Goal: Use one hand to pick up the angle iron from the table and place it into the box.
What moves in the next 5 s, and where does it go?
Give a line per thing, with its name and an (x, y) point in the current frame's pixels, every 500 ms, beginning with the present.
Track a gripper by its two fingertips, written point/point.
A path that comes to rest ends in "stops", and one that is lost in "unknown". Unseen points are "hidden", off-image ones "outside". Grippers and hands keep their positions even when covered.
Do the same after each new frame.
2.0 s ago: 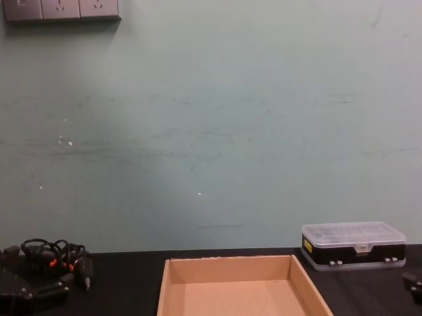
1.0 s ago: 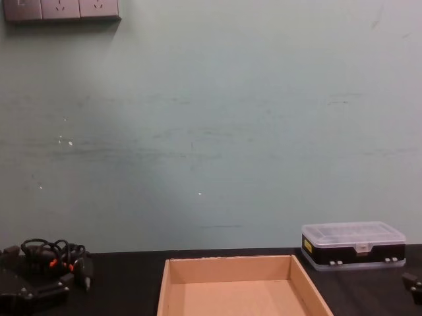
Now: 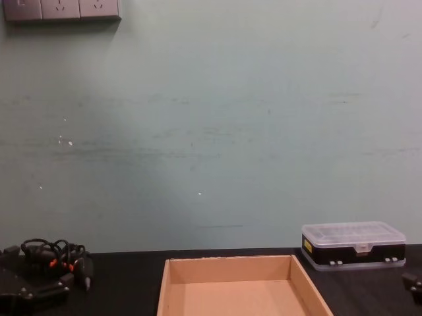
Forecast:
right black gripper: (405, 280)/(421, 263) (402, 267)/(421, 250) (393, 249)/(421, 227) (386, 286)/(417, 251) (389, 308)/(421, 283) outside outside outside outside outside outside

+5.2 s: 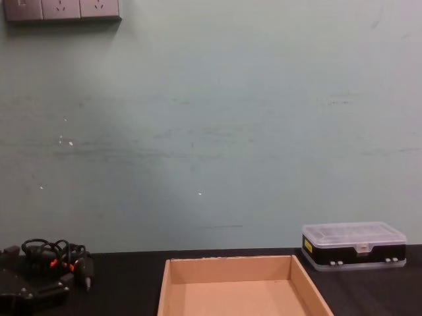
silver angle iron bracket: hidden hidden hidden (318, 272) (297, 279) (286, 291) (280, 298) (272, 307) stops
right black gripper: outside outside outside (282, 263)/(299, 242) (264, 270)/(281, 252) (253, 284)/(270, 266) (247, 292)/(263, 275) (247, 284)/(275, 257) (267, 267)/(300, 233) (297, 292)/(333, 273) (323, 315)/(363, 312)

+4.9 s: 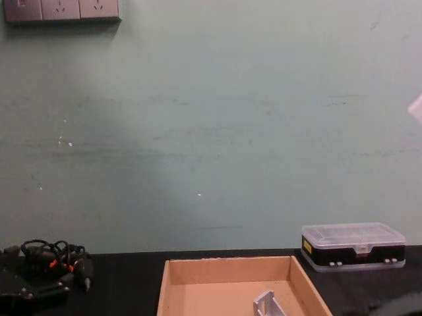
silver angle iron bracket: hidden hidden hidden hidden hidden hidden hidden hidden (304, 291) (278, 234) (246, 263)
right black gripper: (323, 315)/(363, 312) outside outside outside outside outside outside outside (294, 290)/(304, 285) (266, 227)/(276, 221) (234, 255)/(243, 250)

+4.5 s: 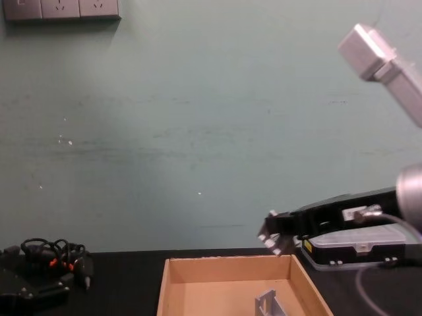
silver angle iron bracket: (278, 234) (246, 263) (214, 291) (212, 301) (200, 311) stops
right black gripper: (266, 227)/(276, 221) (234, 255)/(243, 250) (202, 284)/(210, 278) (202, 293)/(212, 286) (203, 293)/(224, 284) (217, 268)/(251, 252) (246, 273)/(282, 239) outside outside outside outside

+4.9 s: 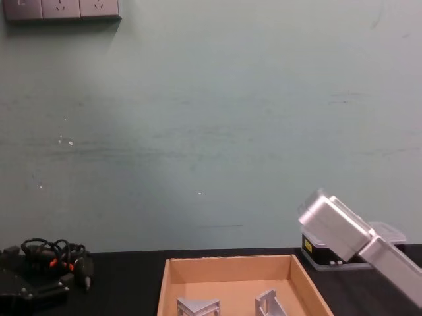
silver angle iron bracket: hidden hidden hidden hidden hidden (241, 291) (279, 236) (270, 239) (246, 252) (233, 271) (229, 290)
right black gripper: outside outside outside outside outside (226, 300)/(242, 274) (263, 238)/(283, 224) (255, 237)/(275, 229) (231, 251)/(249, 244) (218, 268)/(236, 261) (217, 270)/(247, 257)

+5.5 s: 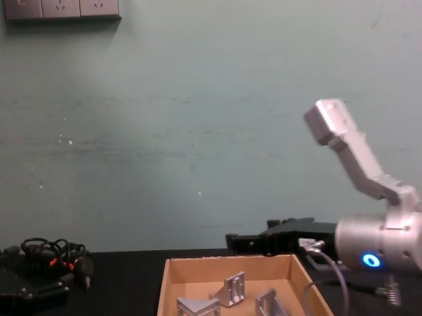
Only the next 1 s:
right black gripper: (228, 242)/(269, 226) (289, 260)/(332, 238) (351, 279)/(396, 250)

